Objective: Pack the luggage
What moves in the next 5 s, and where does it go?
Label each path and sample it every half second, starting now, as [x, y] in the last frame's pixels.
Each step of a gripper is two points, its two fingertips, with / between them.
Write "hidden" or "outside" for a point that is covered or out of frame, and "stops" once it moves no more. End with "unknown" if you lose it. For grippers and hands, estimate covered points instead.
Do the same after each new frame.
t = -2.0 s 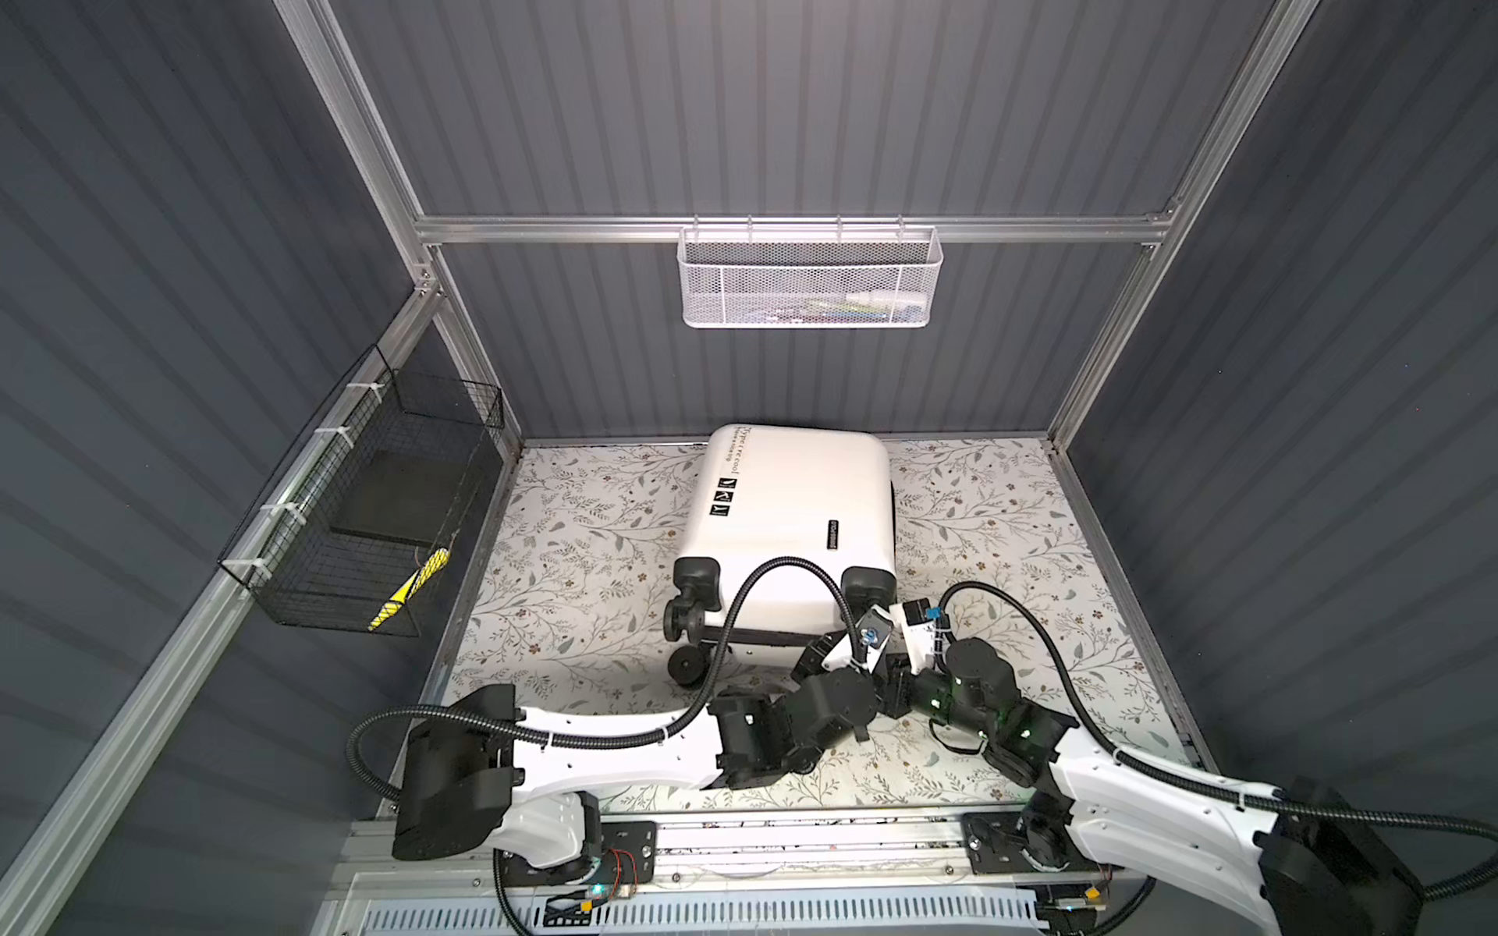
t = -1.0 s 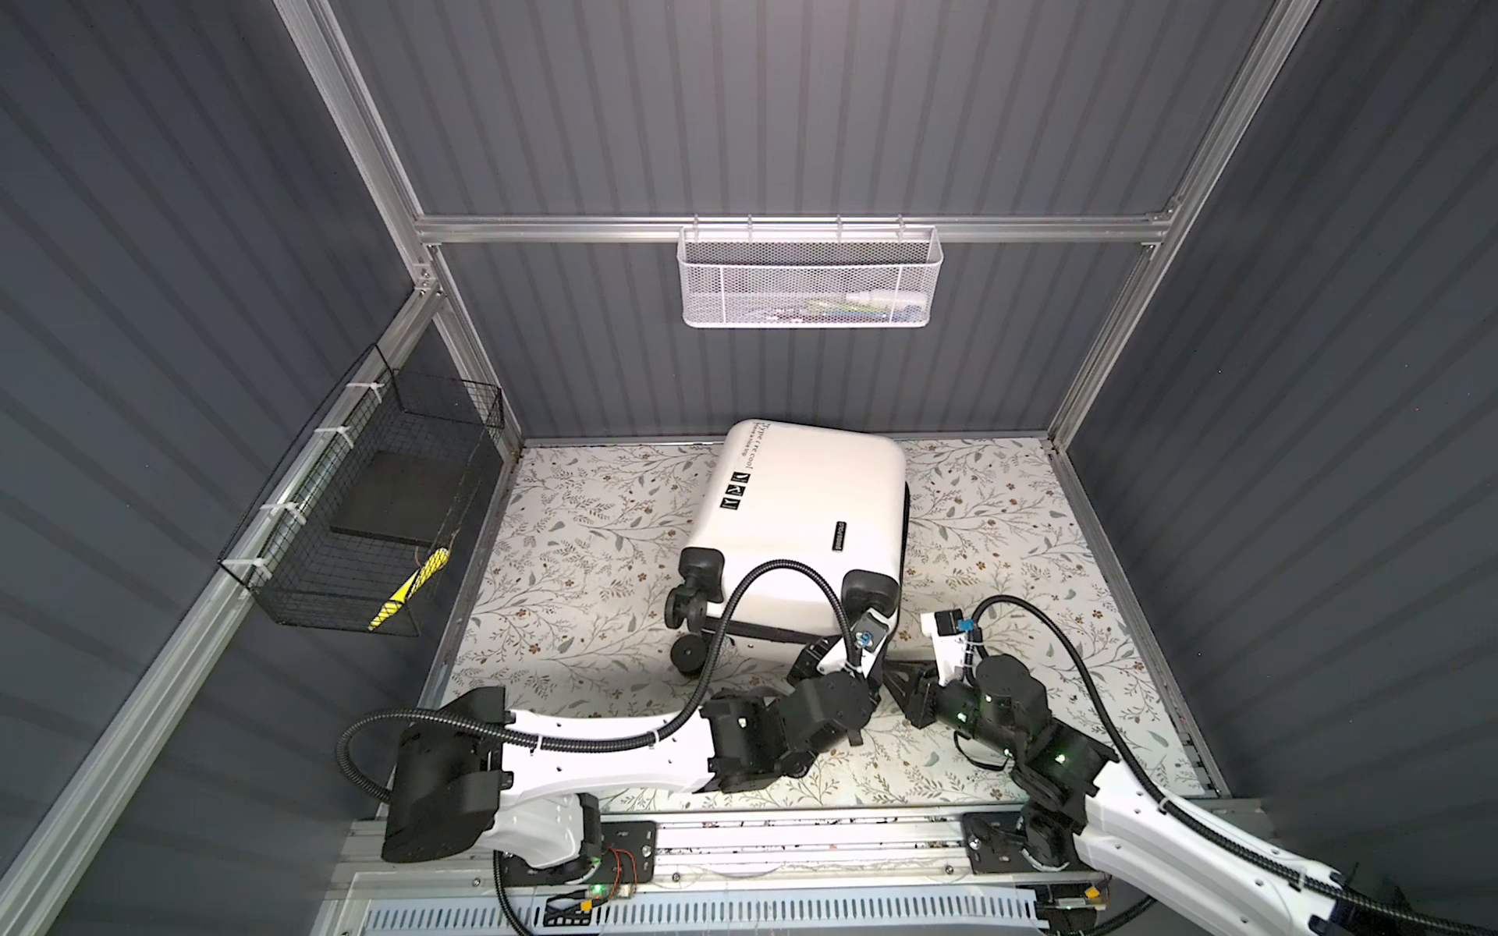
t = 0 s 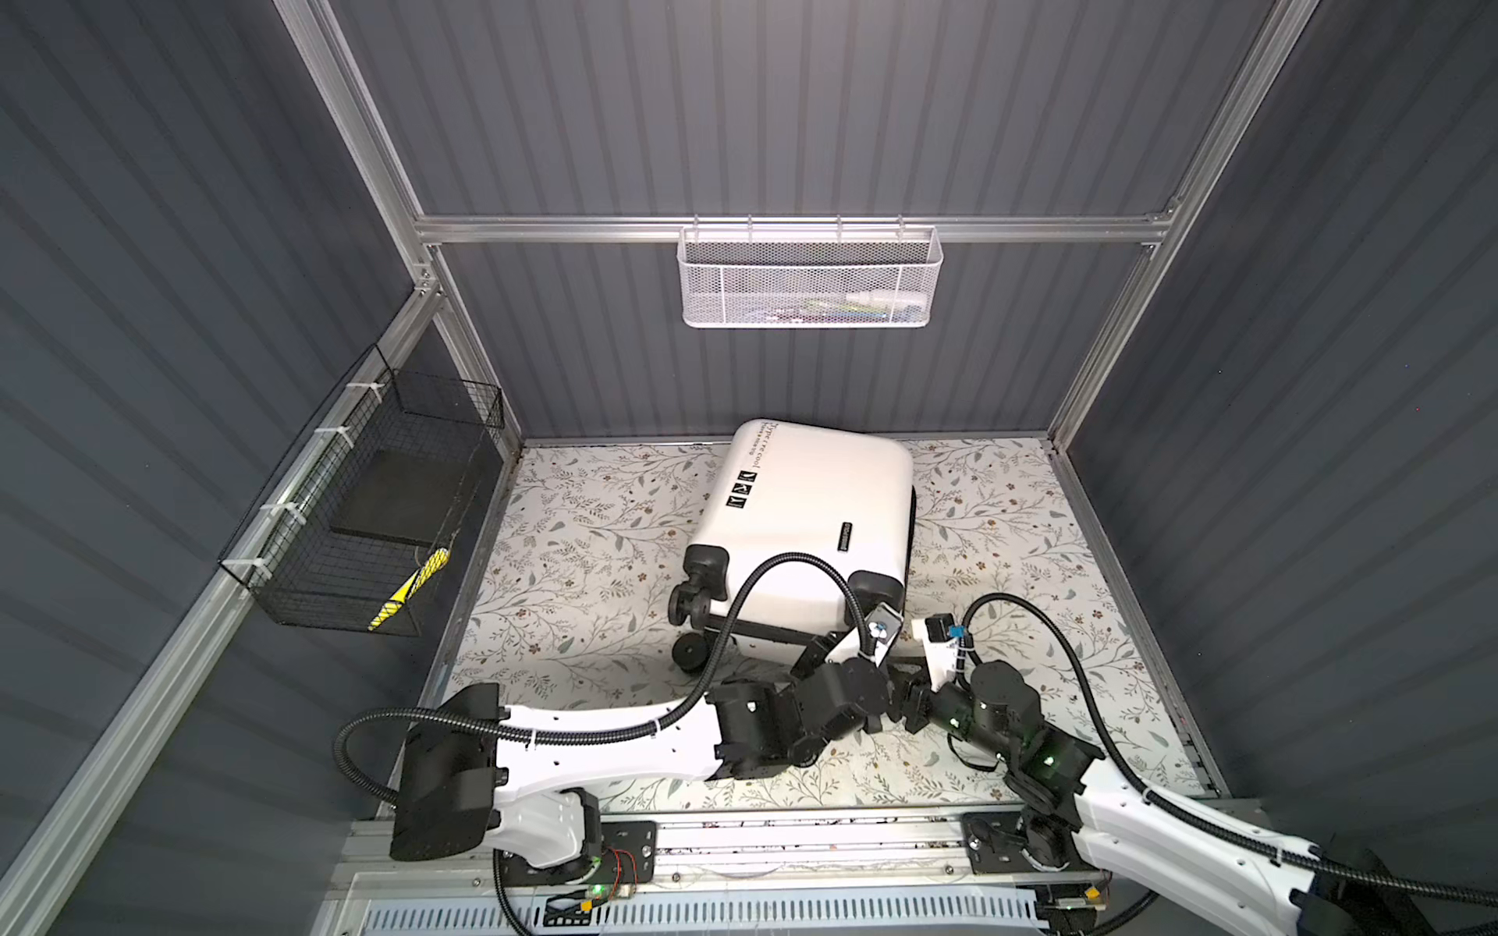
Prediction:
white wheeled suitcase: [803, 541] [803, 541] [803, 541] [803, 541] [809, 540] [823, 538] [838, 538] stops
robot's left gripper: [857, 635]/[882, 656] [857, 635]/[882, 656] [857, 635]/[882, 656] [858, 635]/[883, 655] [859, 632]/[885, 653] [870, 632]/[896, 652] [877, 641]/[902, 661] [894, 637]/[919, 656] stops
robot's right gripper: [863, 672]/[883, 661] [850, 671]/[870, 661] [852, 663]/[867, 658] [848, 662]/[860, 659] [852, 656]/[854, 656] [871, 659]/[873, 659] [876, 667]/[877, 667] [903, 663]/[904, 663] stops

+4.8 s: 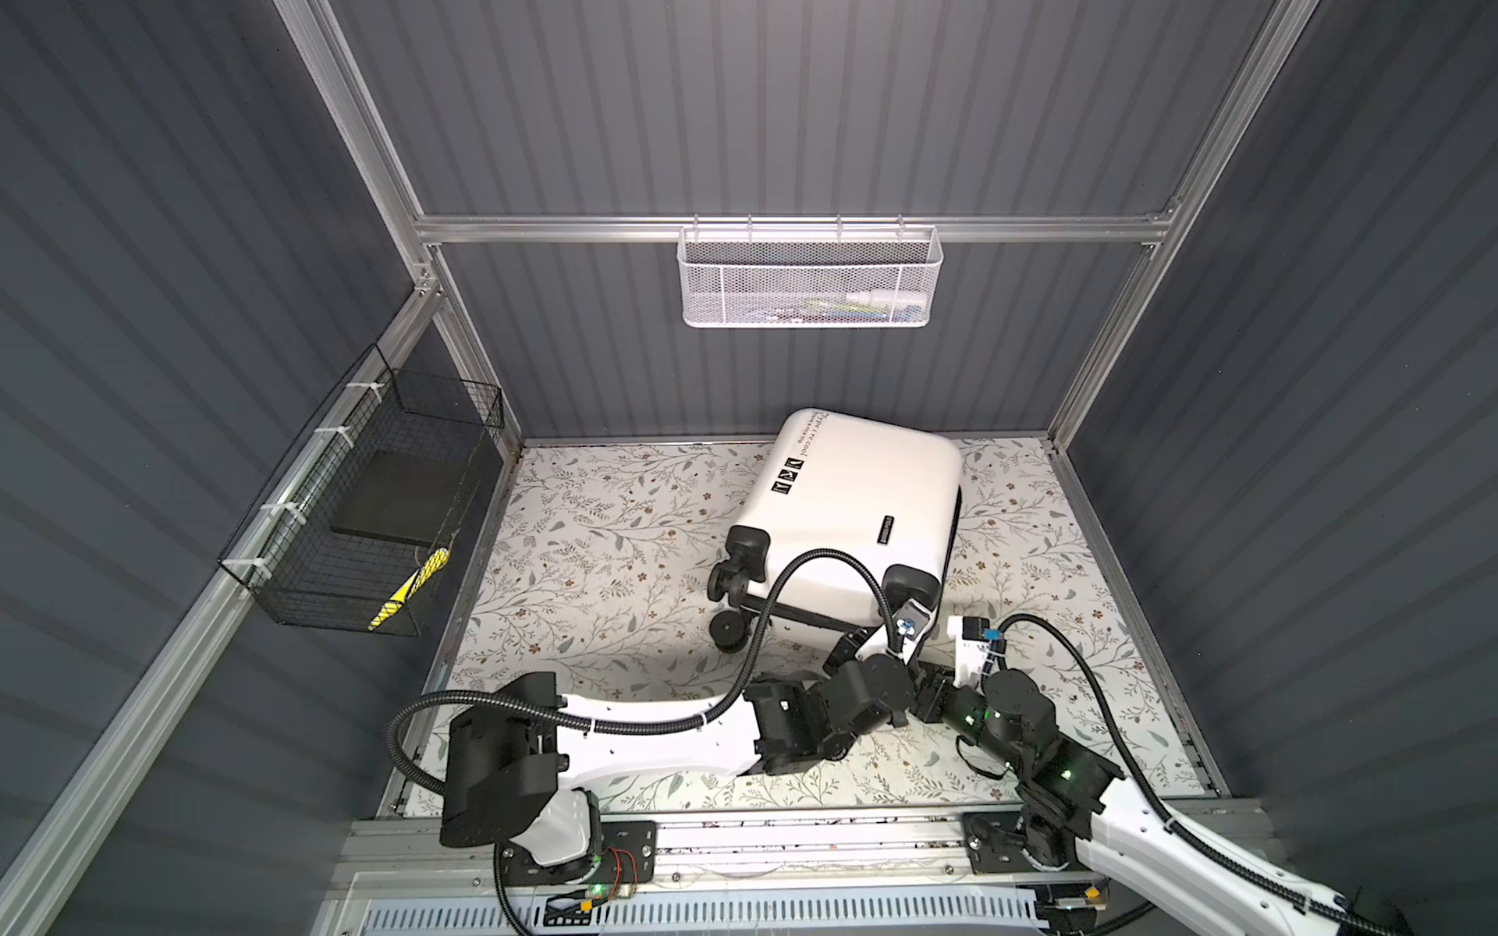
white wheeled suitcase: [845, 531] [845, 531] [843, 531] [842, 528] [841, 526] [826, 519] [798, 510] [798, 510] [786, 514] [774, 517] [772, 517]
robot's left gripper: [889, 630]/[914, 650] [889, 629]/[913, 649] [870, 588]/[935, 631] [795, 533]/[863, 561] [755, 494]/[824, 515] [770, 507]/[834, 531] [790, 535]/[854, 555] [831, 571]/[897, 585] [849, 575]/[914, 588] [846, 578]/[912, 590] [827, 598]/[892, 613]
robot's right gripper: [896, 660]/[897, 660] [904, 657]/[910, 658] [935, 655]/[950, 663] [985, 568]/[1014, 598] [956, 503]/[979, 530] [902, 467]/[924, 487] [933, 466]/[966, 496] [916, 543]/[942, 570] [883, 555]/[905, 577] [880, 562]/[915, 590] [928, 557]/[977, 581]

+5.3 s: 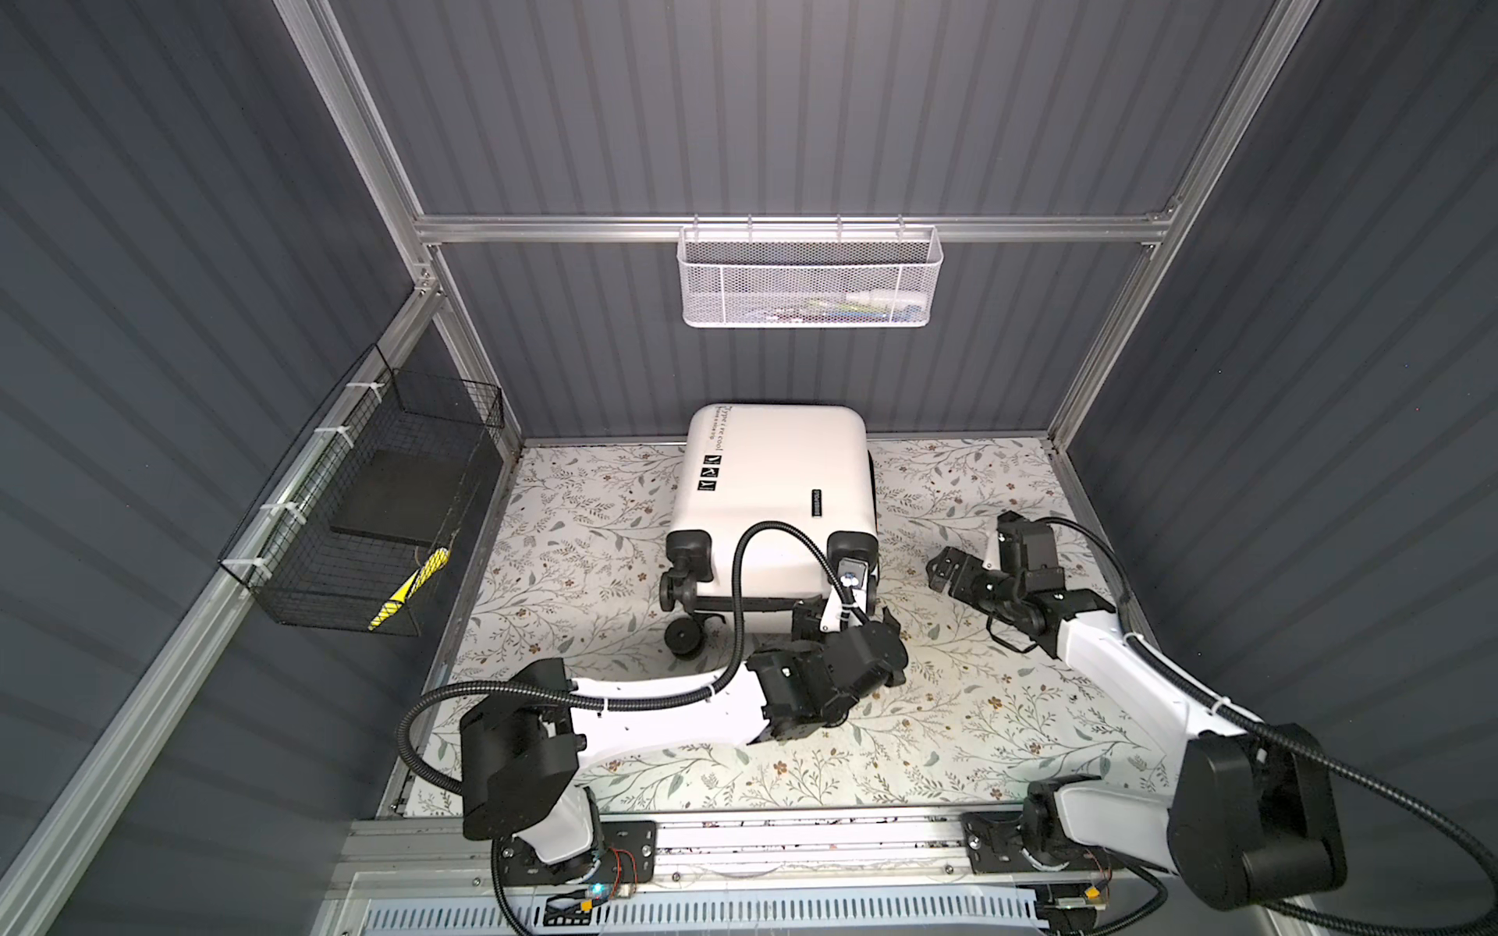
robot's left gripper: [824, 599]/[885, 613] [835, 594]/[891, 607] [852, 594]/[881, 602] [856, 594]/[882, 601] [856, 594]/[882, 602] [855, 595]/[881, 603] [855, 595]/[881, 603] [856, 595]/[881, 603] [858, 595]/[884, 603] stops
robot's right gripper: [929, 566]/[978, 589] [913, 592]/[954, 610] [901, 626]/[938, 632] [881, 634]/[908, 633] [863, 632]/[884, 627] [852, 628]/[872, 623] [847, 615]/[862, 611] [849, 613]/[854, 612] [849, 613]/[850, 613] [868, 614]/[869, 614] [881, 611]/[882, 611]

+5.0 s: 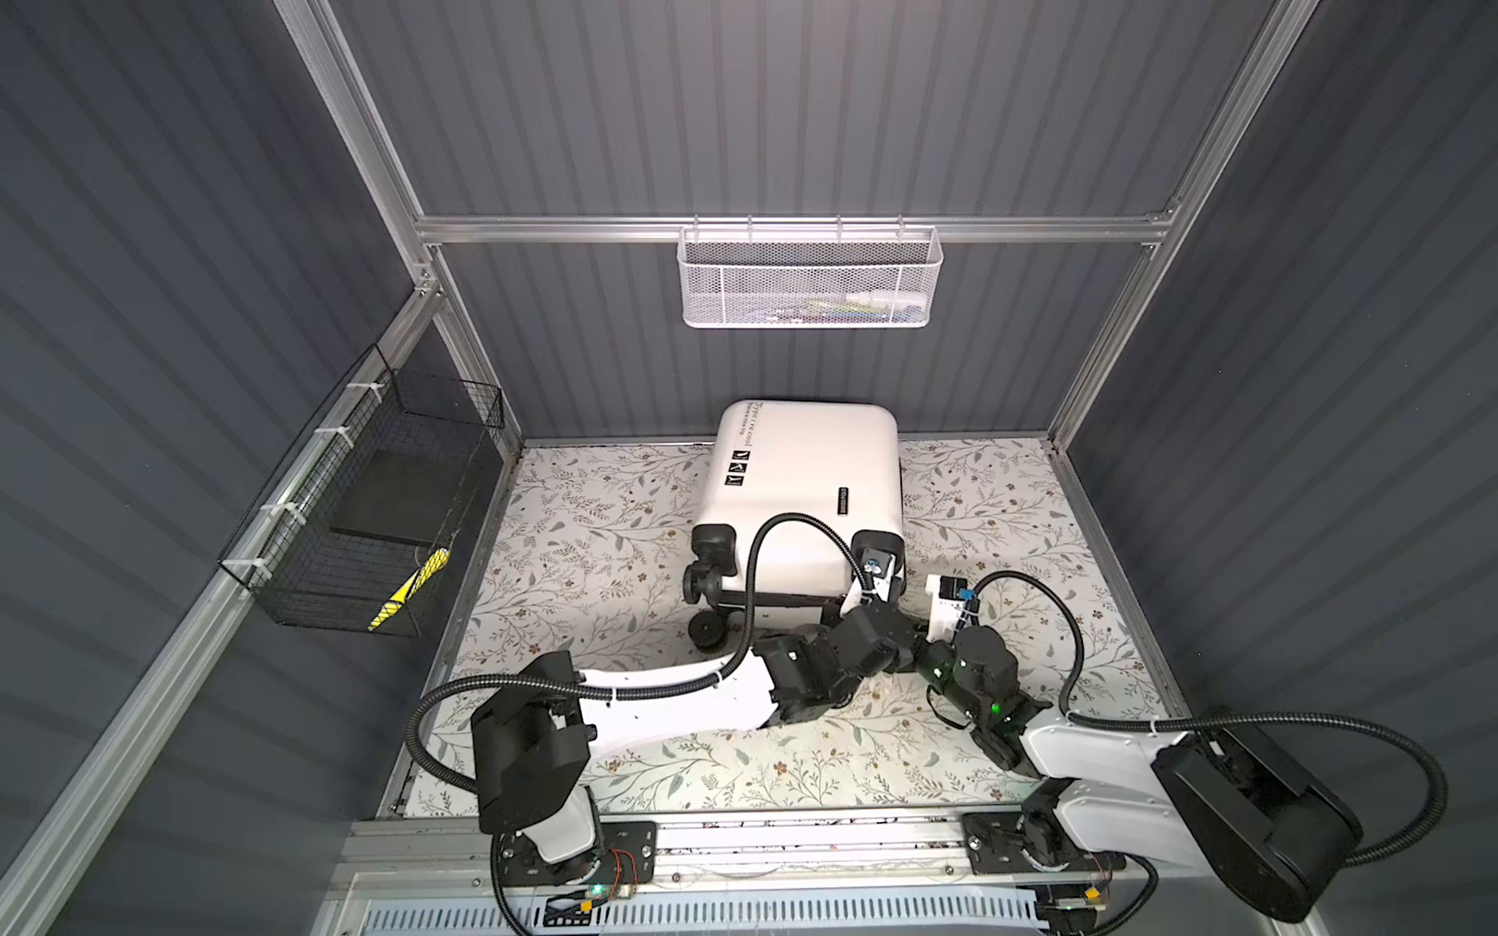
robot's left gripper: [869, 598]/[895, 607] [867, 600]/[892, 610] [868, 600]/[894, 611] [868, 602]/[894, 612] [856, 616]/[880, 629] [823, 644]/[846, 659] [802, 641]/[832, 658] [731, 549]/[798, 556] [690, 432]/[745, 424] [742, 437]/[782, 432] [849, 440]/[880, 439]
robot's right gripper: [881, 611]/[882, 611] [876, 614]/[877, 614] [897, 606]/[898, 606] [905, 593]/[907, 593] [911, 557]/[912, 557] [942, 519]/[943, 519] [936, 502]/[944, 509] [953, 476]/[971, 496] [929, 533]/[954, 558] [926, 585]/[954, 610] [933, 592]/[961, 617]

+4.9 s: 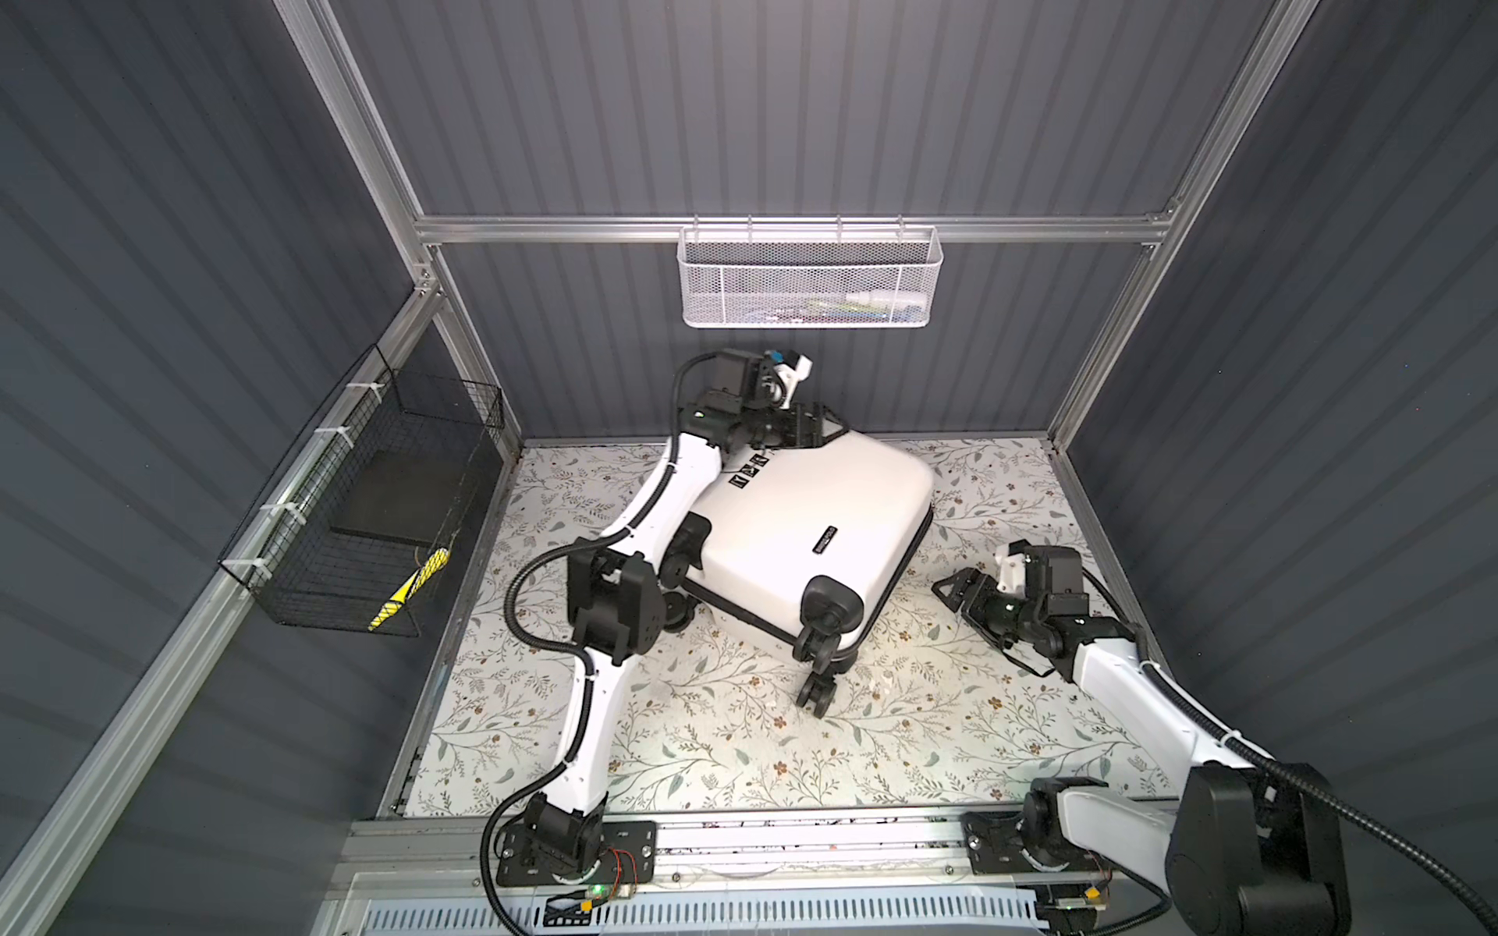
white wheeled suitcase: [803, 536] [803, 536] [803, 536] [816, 544] [815, 545] [763, 519] [758, 517] [758, 517] [763, 517] [793, 534] [811, 541]
robot's left gripper: [815, 430]/[848, 427] [825, 433]/[861, 430] [733, 432]/[777, 431] [750, 454]/[787, 456] [778, 452]/[821, 453] [682, 434]/[734, 422] [609, 485]/[659, 460] [636, 480]/[678, 455] [657, 476]/[697, 452] [713, 452]/[754, 434] [707, 430]/[747, 409]
robot's right gripper: [934, 587]/[962, 613] [899, 634]/[931, 656] [880, 640]/[914, 659] [871, 660]/[906, 677] [855, 669]/[891, 686] [789, 654]/[825, 664] [913, 543]/[948, 565] [920, 490]/[949, 518] [884, 501]/[911, 525] [909, 574]/[937, 601] [983, 571]/[1014, 608]

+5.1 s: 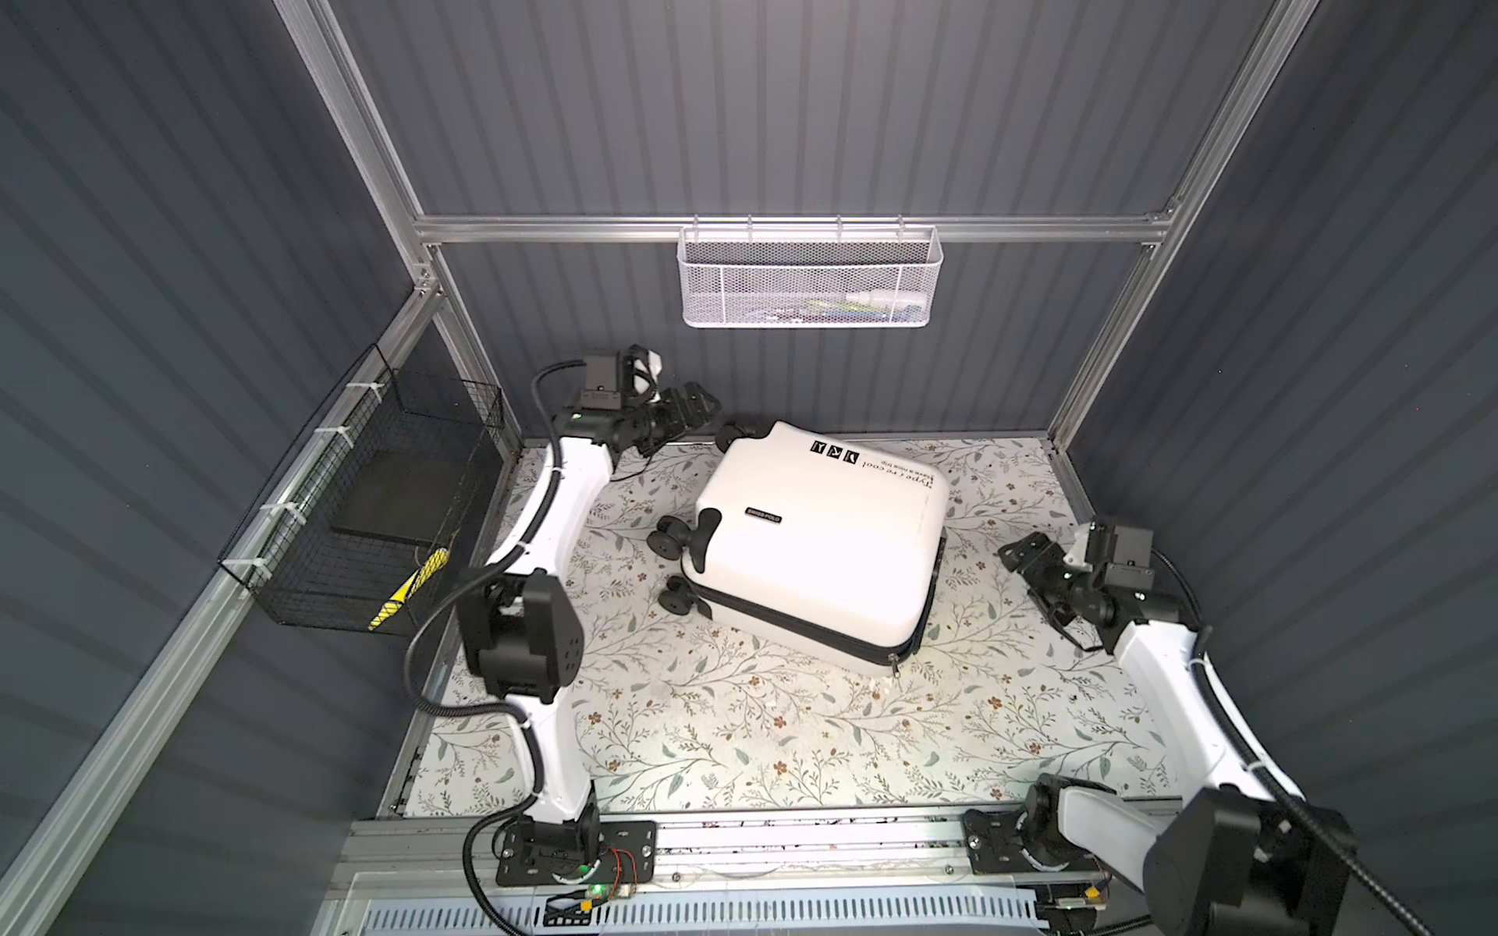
white wheeled suitcase: [814, 543] [814, 543] [814, 543] [814, 541] [810, 514] [803, 494] stops
robot's left gripper: [680, 429]/[722, 406] [674, 535]/[719, 514] [721, 608]/[766, 592] [723, 590]/[772, 582] [716, 531]/[767, 528] [667, 486]/[716, 479] [694, 455]/[730, 445] [714, 476]/[750, 469] [711, 497]/[754, 492] [685, 558]/[734, 561] [667, 588]/[716, 591]
robot's right gripper: [1000, 551]/[1029, 589] [978, 443]/[998, 477] [907, 445]/[923, 471] [909, 465]/[919, 486] [901, 527]/[909, 542] [912, 542]/[927, 563] [905, 504]/[926, 526] [894, 522]/[919, 542] [908, 546]/[937, 566] [919, 536]/[952, 557] [931, 565]/[963, 585]

